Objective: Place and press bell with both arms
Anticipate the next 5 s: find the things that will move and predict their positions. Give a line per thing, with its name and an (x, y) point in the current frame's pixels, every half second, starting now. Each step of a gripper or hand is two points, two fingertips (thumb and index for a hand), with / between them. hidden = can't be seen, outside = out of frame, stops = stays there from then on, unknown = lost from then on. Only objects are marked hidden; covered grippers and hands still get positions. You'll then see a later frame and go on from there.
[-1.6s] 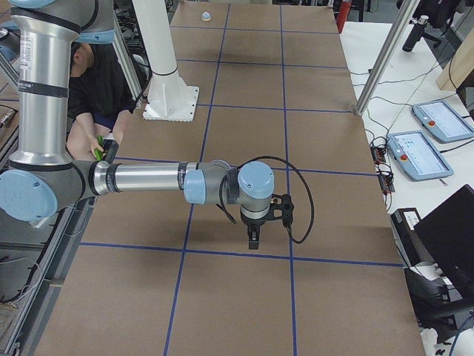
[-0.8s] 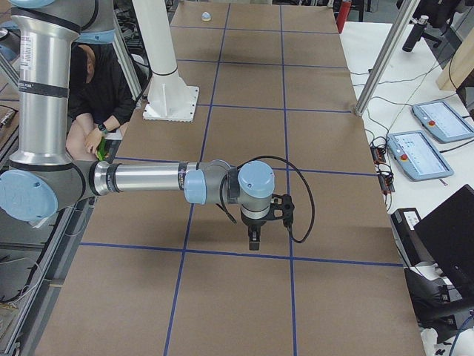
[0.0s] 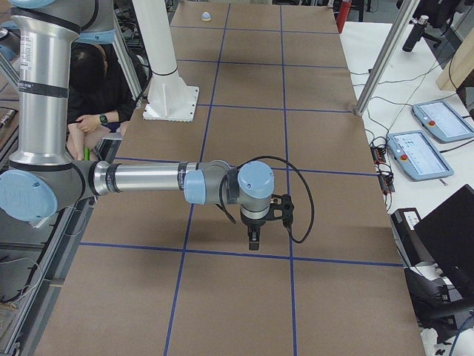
hand on the left: (83, 154)/(79, 159) (83, 151)/(81, 156) (85, 147)/(84, 152) (94, 134)/(95, 139) (101, 124)/(105, 129) (102, 124)/(108, 130) stops
hand on the right: (77, 120)/(78, 128) (79, 132)/(81, 141) (82, 143)/(85, 151) (89, 138)/(92, 146) (95, 134)/(98, 142) (98, 134)/(101, 142) stops
robot's left gripper: outside outside outside/(244, 4) (222, 11)/(233, 19) (212, 12)/(225, 18) (207, 11)/(219, 16) (204, 11)/(216, 14) (203, 12)/(215, 13) (198, 13)/(210, 15) stops

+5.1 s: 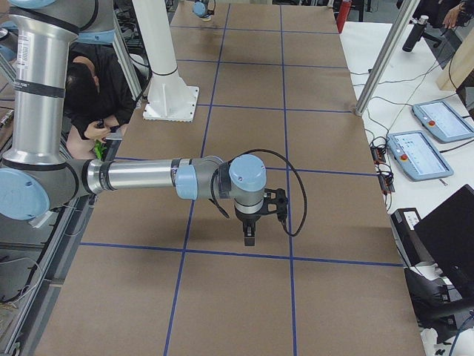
hand on the left: (102, 125)/(110, 130) (102, 124)/(109, 130) (101, 118)/(106, 124) (99, 102)/(100, 109) (95, 101)/(94, 108) (93, 107)/(92, 114) (95, 109)/(94, 115) (97, 110)/(96, 117) (94, 116)/(97, 124) (91, 122)/(98, 130) (93, 121)/(101, 128)
hand on the right: (99, 133)/(103, 142) (99, 133)/(102, 142) (96, 135)/(100, 143) (91, 137)/(96, 145) (89, 139)/(93, 146) (90, 138)/(94, 146) (92, 138)/(97, 145) (94, 137)/(99, 144) (90, 138)/(94, 146) (86, 139)/(88, 148) (90, 138)/(93, 146)
robot's left gripper: (198, 12)/(210, 14) (199, 13)/(210, 15) (198, 13)/(210, 16) (198, 15)/(209, 17) (198, 16)/(209, 18) (200, 16)/(208, 17) (203, 8)/(211, 9) (203, 0)/(211, 3) (200, 1)/(208, 6) (196, 2)/(204, 7) (190, 12)/(198, 18)

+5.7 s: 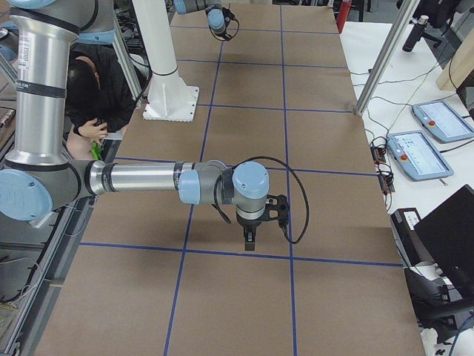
small blue and white bell: hidden hidden (271, 62) (272, 74) (275, 93) (277, 102) (278, 107) (277, 110) stops
robot's left gripper: (217, 33)/(225, 39) (250, 40)/(256, 47) (267, 53)/(270, 60) (274, 72)/(274, 79) (277, 92)/(275, 99) (279, 103)/(277, 110) (280, 104)/(278, 111) (281, 101)/(278, 111) (293, 91)/(290, 100) (305, 69)/(302, 78) (306, 45)/(302, 53)
robot's right gripper: (249, 218)/(250, 245) (250, 218)/(250, 244) (252, 214)/(254, 241) (259, 208)/(262, 234) (257, 210)/(261, 236) (257, 210)/(261, 235) (258, 209)/(262, 234) (259, 207)/(264, 232) (265, 198)/(270, 222) (286, 153)/(289, 174) (285, 116)/(284, 132)

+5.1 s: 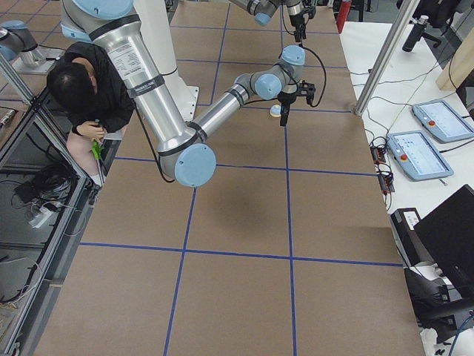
robot's left gripper: (304, 41)/(301, 49) (287, 15)/(283, 24) outside/(274, 8) outside/(273, 5) outside/(273, 5) outside/(273, 5) outside/(273, 5) outside/(273, 5) outside/(275, 1) outside outside
robot's right gripper: (284, 112)/(283, 127) (282, 99)/(281, 112) (282, 96)/(281, 106) (281, 99)/(280, 106) (277, 103)/(277, 103) (277, 105)/(277, 105) (278, 108)/(278, 108) (278, 109)/(278, 109) (285, 102)/(285, 104) (290, 111)/(291, 122) (297, 145)/(303, 161)

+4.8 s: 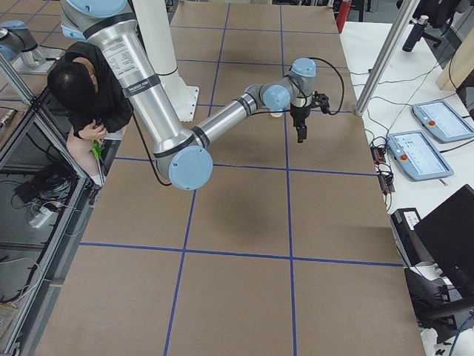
hand on the left: (95, 122)/(103, 128) (98, 131)/(100, 139) (101, 140)/(97, 151) (97, 143)/(95, 152) (91, 145)/(92, 151) (91, 146)/(90, 154) (90, 148)/(89, 156) stops
hand on the right: (96, 136)/(100, 143) (95, 135)/(102, 141) (94, 134)/(103, 139) (89, 135)/(96, 141) (83, 136)/(87, 143) (82, 136)/(86, 144) stops
robot's right gripper: (296, 129)/(300, 144) (293, 178)/(301, 198) (270, 214)/(275, 239) (259, 224)/(262, 250) (258, 225)/(260, 251) (257, 225)/(260, 251) (257, 224)/(259, 250) (257, 224)/(260, 250) (257, 223)/(259, 249) (254, 218)/(255, 244) (253, 219)/(253, 245)

